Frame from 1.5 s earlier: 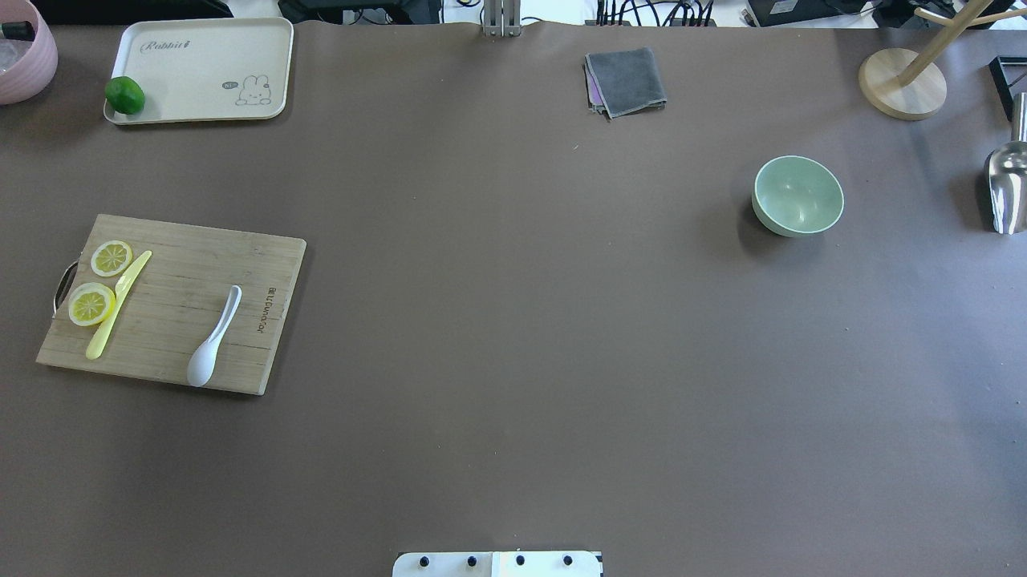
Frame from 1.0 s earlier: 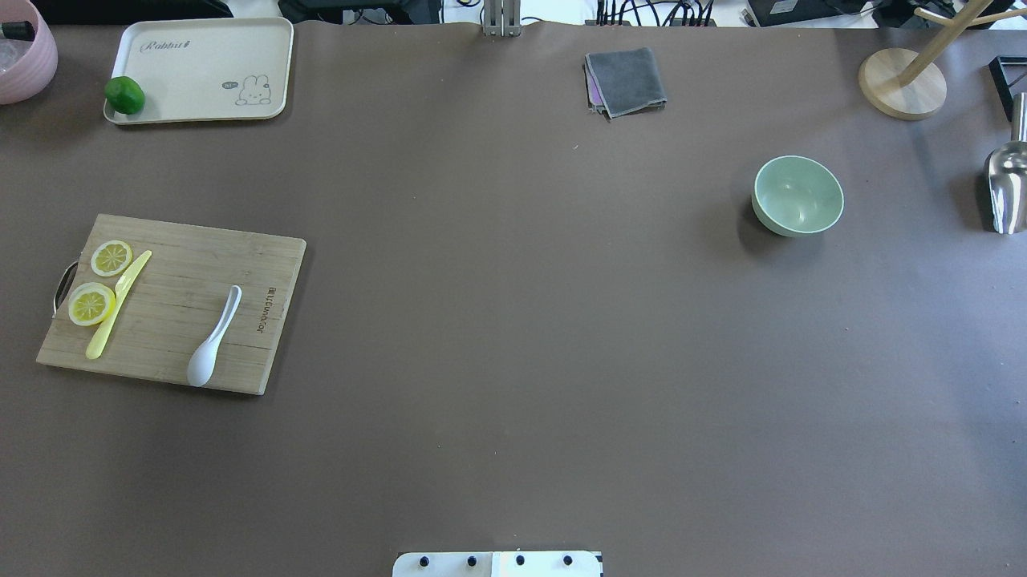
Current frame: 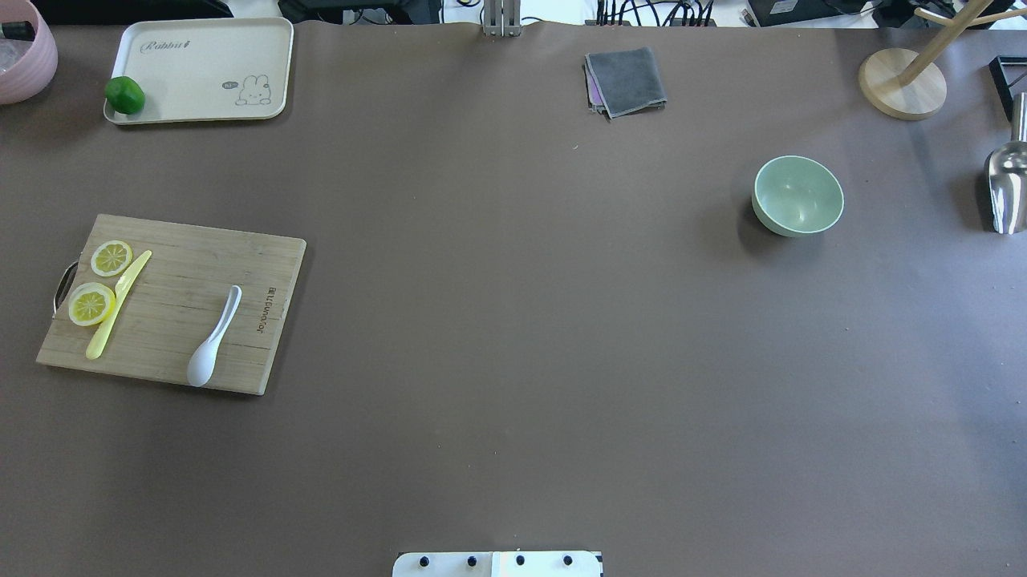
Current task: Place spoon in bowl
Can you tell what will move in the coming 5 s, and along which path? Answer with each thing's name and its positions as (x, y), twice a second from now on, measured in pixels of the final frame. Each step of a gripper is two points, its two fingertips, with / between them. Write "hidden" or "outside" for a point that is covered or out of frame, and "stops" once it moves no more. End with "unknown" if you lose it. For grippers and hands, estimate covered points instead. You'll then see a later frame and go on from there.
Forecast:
robot's right gripper: outside outside outside outside outside outside outside (979, 187)/outside (868, 176)/(920, 178) (796, 195)/(848, 199) (794, 206)/(835, 209)

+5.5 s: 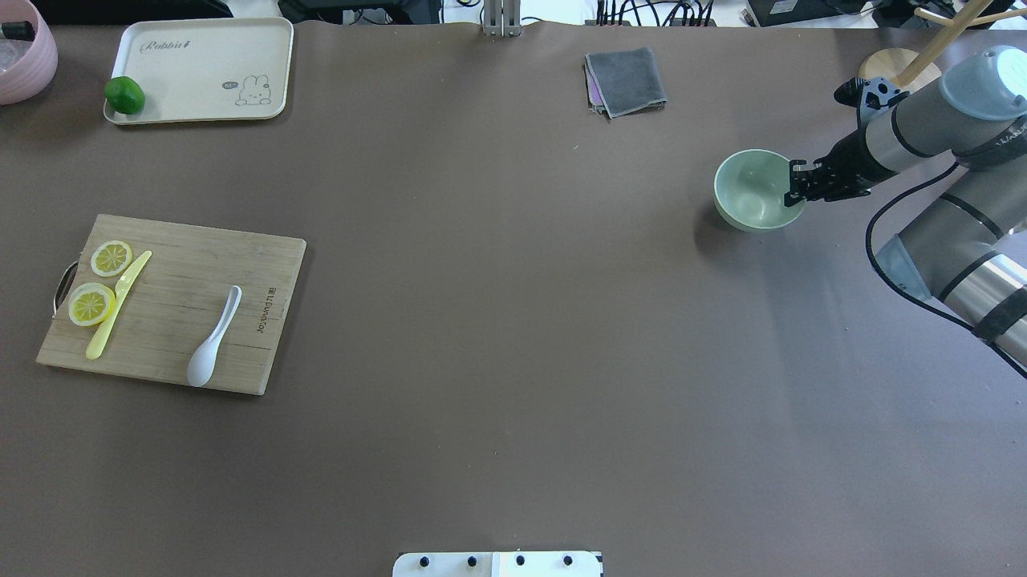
light green bowl: (759, 189) (620, 183) (489, 213) (470, 247) (477, 253) stops
white soup spoon: (212, 341) (212, 341) (212, 341) (212, 341) (212, 341) (212, 341) (212, 341) (212, 341) (211, 342) (222, 336) (291, 295)
robot's left gripper: outside outside outside outside (61, 170)/(118, 179) (144, 253)/(200, 267) (169, 305)/(225, 324) (179, 323)/(232, 343) (195, 332)/(227, 345) (201, 335)/(223, 344) (234, 313)/(249, 318)
robot's right gripper: (786, 201)/(789, 201) (674, 185)/(677, 186) (529, 224)/(532, 224) (512, 257)/(515, 257) (522, 218)/(560, 226) (654, 171)/(707, 170) (741, 163)/(793, 157) (773, 152)/(828, 147) (785, 149)/(841, 144) (791, 145)/(847, 141) (823, 137)/(885, 131)

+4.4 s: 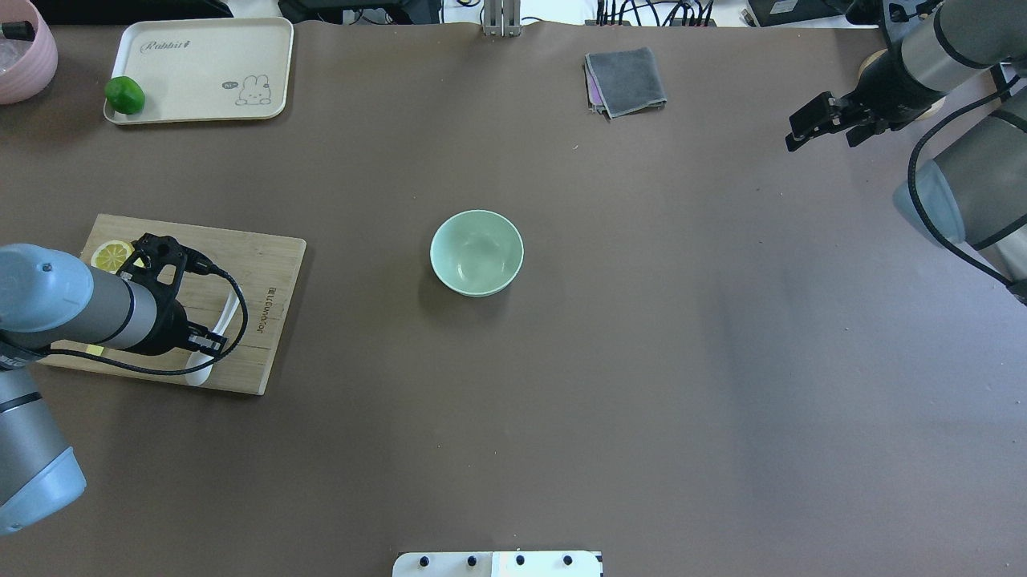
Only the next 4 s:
white soup spoon: (210, 343) (279, 302) (348, 262) (419, 237) (478, 227) (484, 233) stops
robot's left gripper: (198, 334)/(224, 344) (222, 324)/(237, 329) (332, 260)/(348, 262) (419, 225)/(436, 224) (468, 212)/(486, 211) (392, 202)/(447, 202) (230, 143)/(288, 161) outside outside
robot's right gripper: (789, 146)/(846, 142) (812, 136)/(872, 133) (929, 149)/(997, 133) (1010, 170)/outside (1015, 175)/outside (1021, 172)/outside outside outside outside

